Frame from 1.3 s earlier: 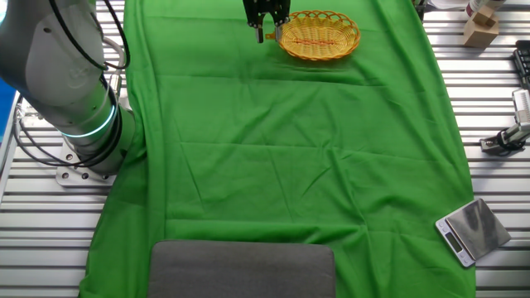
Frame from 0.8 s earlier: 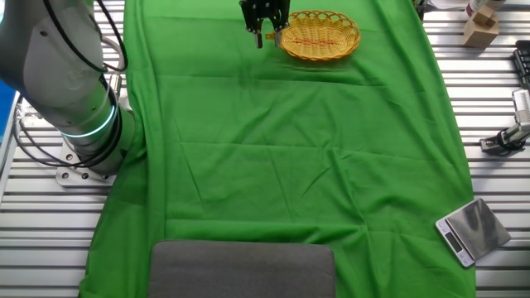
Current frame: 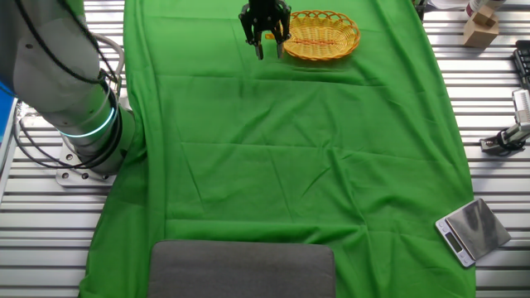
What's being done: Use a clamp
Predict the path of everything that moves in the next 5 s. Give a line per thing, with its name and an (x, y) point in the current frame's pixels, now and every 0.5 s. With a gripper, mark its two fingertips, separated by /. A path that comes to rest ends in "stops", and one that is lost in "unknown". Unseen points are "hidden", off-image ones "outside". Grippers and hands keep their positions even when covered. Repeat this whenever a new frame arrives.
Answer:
gripper: (264, 59)/(279, 57) (267, 63)/(283, 62) (273, 64)/(287, 63) (282, 65)/(290, 65) (289, 65)/(297, 65) (294, 63)/(302, 64) (299, 60)/(307, 61) (303, 57)/(311, 59) (306, 54)/(314, 57) (309, 51)/(316, 55) (310, 48)/(317, 52)

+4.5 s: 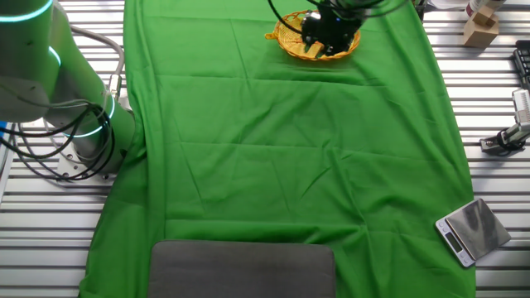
gripper: (309, 51)/(316, 55) (310, 48)/(317, 52) (310, 48)/(316, 53) (310, 48)/(316, 53) (311, 47)/(316, 53) (312, 52)/(312, 52) (309, 76)/(309, 76) (303, 89)/(303, 89) stops

